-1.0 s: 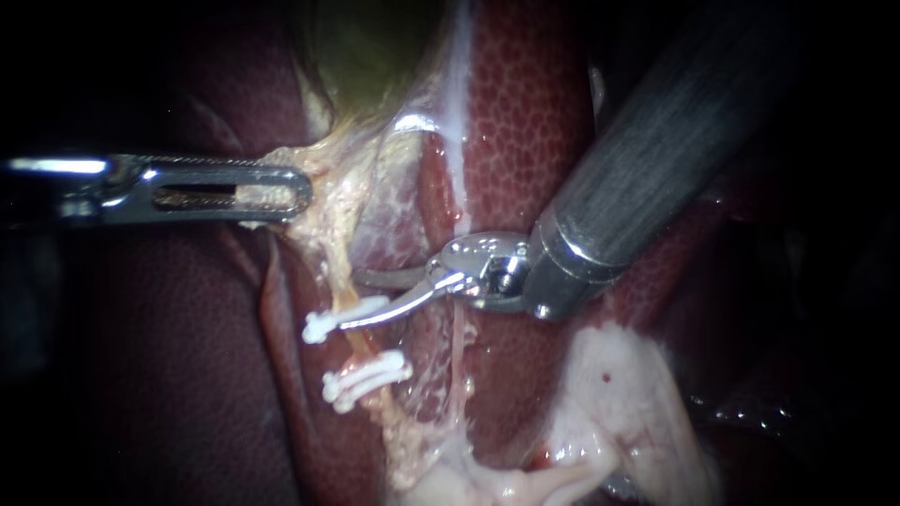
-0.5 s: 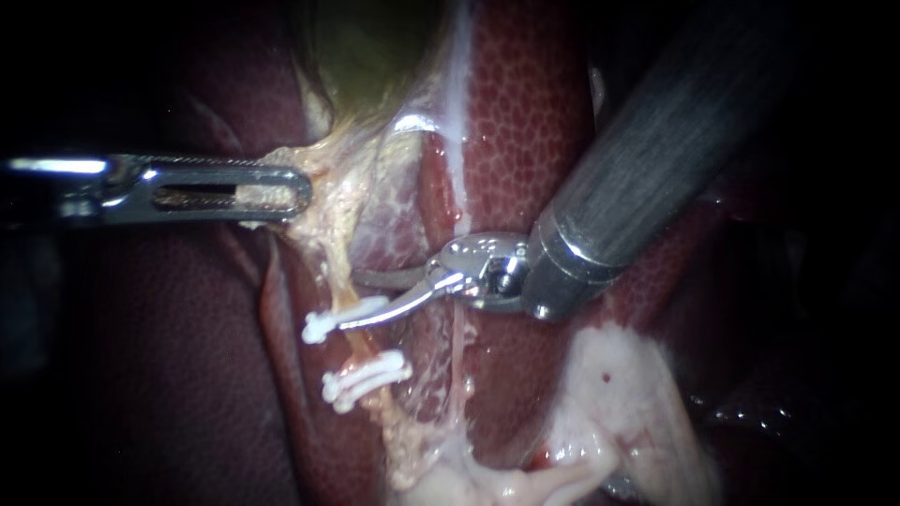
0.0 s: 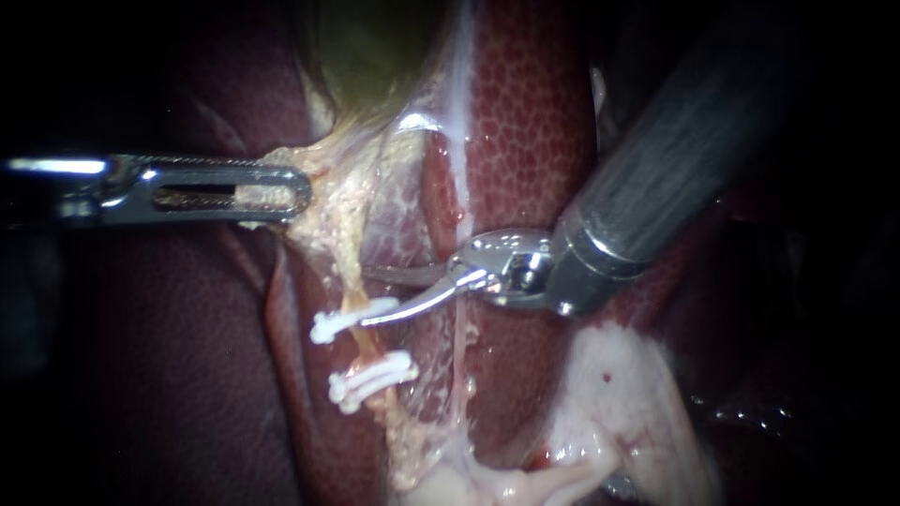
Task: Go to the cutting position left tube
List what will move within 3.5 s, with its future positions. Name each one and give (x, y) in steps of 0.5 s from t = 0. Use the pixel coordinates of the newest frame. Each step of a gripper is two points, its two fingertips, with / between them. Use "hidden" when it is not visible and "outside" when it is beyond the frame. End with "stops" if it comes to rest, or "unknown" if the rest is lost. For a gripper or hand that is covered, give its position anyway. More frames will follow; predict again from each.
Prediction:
yellowish duct with white clips: (364, 336) (357, 337) (356, 337) (356, 337) (354, 336) (349, 337) stops
right gripper: (360, 323)/(361, 267) (397, 319)/(392, 263) (387, 339)/(382, 283) (377, 360)/(371, 304) (358, 375)/(357, 317) (329, 382)/(338, 326) (292, 385)/(316, 332) (279, 387)/(307, 334)

